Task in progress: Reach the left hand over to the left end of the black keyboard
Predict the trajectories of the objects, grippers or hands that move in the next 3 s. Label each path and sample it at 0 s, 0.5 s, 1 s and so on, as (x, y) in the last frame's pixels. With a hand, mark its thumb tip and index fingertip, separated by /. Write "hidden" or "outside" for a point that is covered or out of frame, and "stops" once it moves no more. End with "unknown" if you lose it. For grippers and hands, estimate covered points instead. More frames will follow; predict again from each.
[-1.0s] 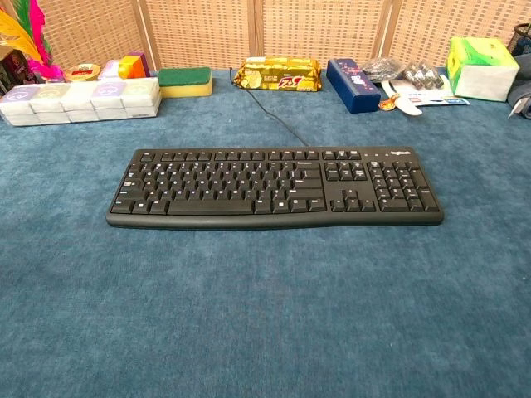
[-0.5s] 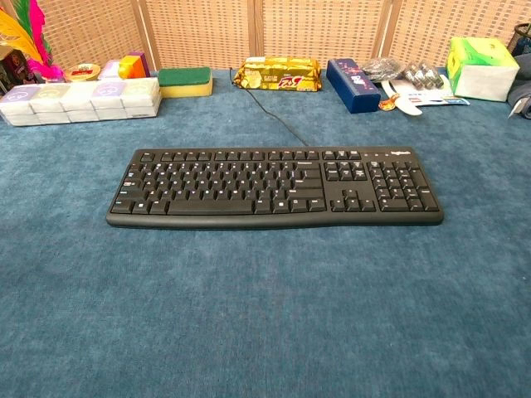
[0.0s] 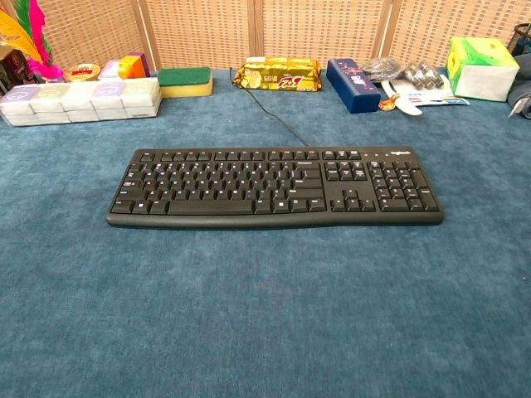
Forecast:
left robot hand: outside (119, 110)/(114, 124) (178, 129)/(161, 141) (192, 138)/(173, 150) (195, 141)/(175, 153) (186, 125)/(169, 138) (172, 98)/(161, 114)

